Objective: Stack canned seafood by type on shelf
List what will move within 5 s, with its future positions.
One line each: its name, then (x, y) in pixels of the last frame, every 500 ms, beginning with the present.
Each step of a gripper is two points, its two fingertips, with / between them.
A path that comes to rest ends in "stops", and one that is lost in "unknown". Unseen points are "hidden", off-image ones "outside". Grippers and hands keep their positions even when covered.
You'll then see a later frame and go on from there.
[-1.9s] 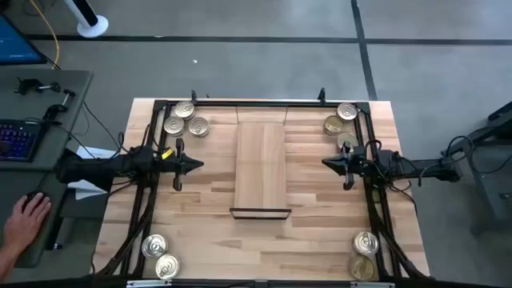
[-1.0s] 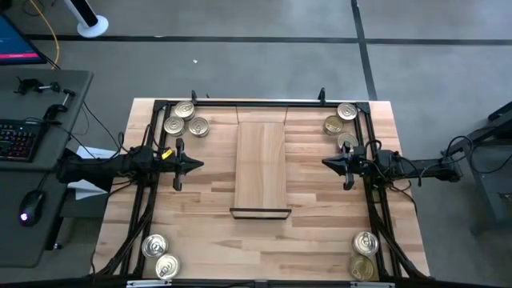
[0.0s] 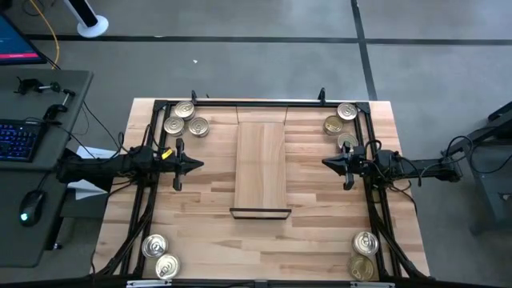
round silver can with blue label: (347, 143) (347, 143) (347, 143) hidden (347, 143) (342, 145) hidden hidden hidden (317, 160) (316, 161)
robot's left gripper: (204, 165)/(204, 165) (204, 165)/(204, 165) (204, 165)/(204, 165) (204, 165)/(204, 165) (204, 165)/(204, 165) (200, 153)/(200, 153) (212, 152)/(212, 152) (258, 152)/(258, 152) (296, 147)/(296, 147) (304, 161)/(304, 161) (308, 159)/(308, 159)
robot's right gripper: (321, 161)/(321, 161) (321, 161)/(321, 161) (338, 137)/(338, 137) (340, 141)/(340, 141) (343, 140)/(343, 140) (337, 145)/(337, 145) (320, 157)/(320, 157) (313, 156)/(313, 156) (338, 164)/(338, 164) (333, 164)/(333, 164) (336, 156)/(336, 156)

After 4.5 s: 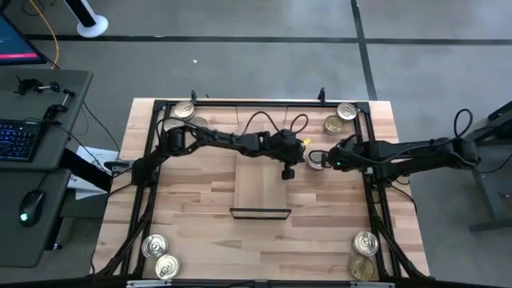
round silver can with blue label: (317, 160) (316, 161) (315, 162) (314, 163) (311, 165) (307, 168) (305, 167) (305, 167) (305, 167) (256, 129) hidden
wooden shelf with black frame: (261, 163) (261, 163) (261, 163) (261, 163) (257, 163) (244, 161) stops
robot's left gripper: (304, 161)/(304, 161) (308, 159)/(308, 159) (310, 158)/(310, 158) (307, 162)/(307, 162) (304, 161)/(304, 161) (299, 158)/(299, 158) (284, 142)/(284, 142) (247, 165)/(247, 165) (215, 166)/(215, 166) (189, 143)/(189, 143) (189, 146)/(189, 146)
robot's right gripper: (333, 164)/(333, 164) (336, 156)/(336, 156) (327, 154)/(327, 154) (321, 156)/(321, 156) (316, 156)/(316, 156) (311, 153)/(311, 153) (308, 161)/(309, 159) (308, 172)/(306, 157) (309, 171)/(307, 158) (259, 134)/(263, 126) (257, 131)/(259, 123)

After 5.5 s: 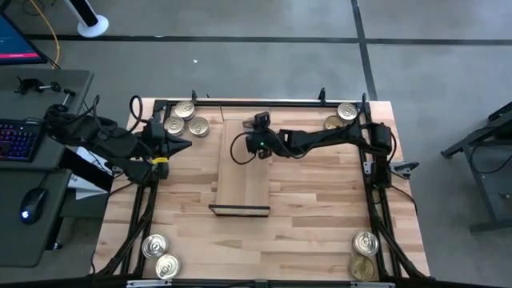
robot's left gripper: (192, 143)/(192, 143) (195, 145)/(195, 145) (194, 144)/(194, 144) (193, 141)/(193, 141) (192, 141)/(192, 141) (187, 139)/(187, 139) (189, 139)/(189, 139) (198, 126)/(198, 126) (197, 132)/(197, 132) (189, 157)/(189, 158) (186, 186)/(186, 186)
robot's right gripper: (252, 133)/(251, 125) (253, 143)/(251, 127) (253, 142)/(252, 125) (270, 128)/(270, 128) (265, 131)/(265, 131) (264, 127)/(264, 127) (275, 108)/(275, 108) (275, 113)/(275, 113) (276, 117)/(276, 117) (288, 137)/(288, 137) (290, 152)/(290, 152)

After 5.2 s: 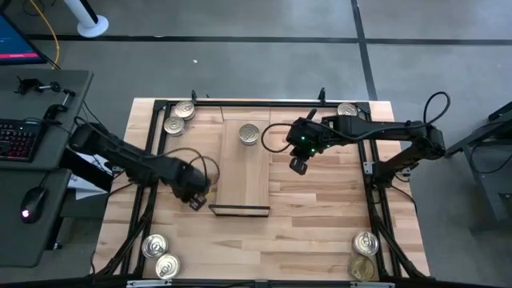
round silver can with blue and pink label: hidden hidden (191, 202) (192, 203) (195, 211) (203, 234) (213, 247) (231, 250) (249, 246) stops
robot's left gripper: (187, 200)/(187, 200) (191, 231)/(191, 231) (192, 206)/(192, 206) (187, 197)/(187, 197) (194, 219)/(194, 219) (200, 241)/(200, 241) (212, 250)/(212, 250) (231, 252)/(231, 252) (248, 249)/(248, 249) (242, 251)/(242, 251) (239, 241)/(239, 241)
robot's right gripper: (291, 155)/(291, 155) (291, 159)/(291, 159) (289, 175)/(289, 175) (293, 191)/(293, 191) (303, 202)/(303, 202) (309, 210)/(309, 210) (310, 209)/(310, 209) (319, 223)/(319, 223) (298, 255)/(298, 255) (270, 248)/(270, 248) (261, 245)/(261, 245)

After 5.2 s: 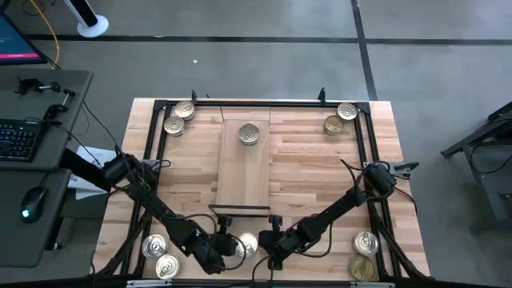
round silver can with blue and pink label: (246, 245) (244, 244) (241, 244) (243, 239) (243, 236) (244, 234) stops
robot's left gripper: (237, 244)/(237, 244) (237, 247)/(237, 247) (236, 245)/(236, 245) (235, 243)/(235, 243) (212, 233)/(212, 233) (199, 202)/(199, 202) (189, 211)/(189, 211) (189, 210)/(189, 210) (199, 229)/(199, 229) (230, 251)/(230, 251) (246, 243)/(246, 243)
robot's right gripper: (260, 245)/(260, 245) (255, 243)/(255, 243) (250, 249)/(250, 249) (247, 247)/(247, 247) (255, 246)/(255, 244) (245, 235)/(253, 226) (238, 241)/(250, 235) (237, 233)/(250, 231) (240, 232)/(252, 228) (251, 236)/(262, 229) (264, 239)/(275, 232)

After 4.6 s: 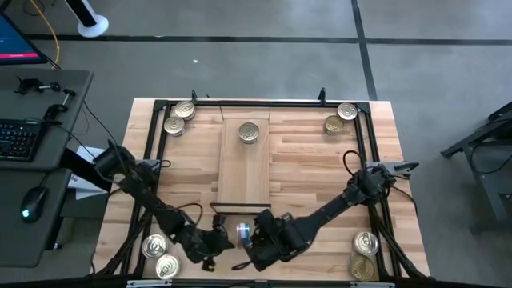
round silver can with blue and pink label: (243, 234) (247, 232) hidden hidden hidden hidden hidden hidden (252, 231) (240, 194) (247, 171)
robot's left gripper: (235, 246)/(235, 246) (250, 244)/(250, 244) (230, 237)/(230, 237) (216, 244)/(216, 244) (217, 245)/(217, 245) (216, 249)/(216, 249) (215, 251)/(215, 251) (211, 250)/(211, 250) (198, 202)/(198, 202) (200, 197)/(200, 197) (202, 180)/(202, 180)
robot's right gripper: (256, 235)/(267, 227) (263, 239)/(275, 231) (250, 244)/(255, 230) (255, 250)/(256, 235) (255, 243)/(258, 229) (259, 242)/(261, 228) (259, 247)/(262, 234) (259, 246)/(262, 236) (253, 238)/(257, 228) (238, 196)/(243, 187) (234, 177)/(239, 170)

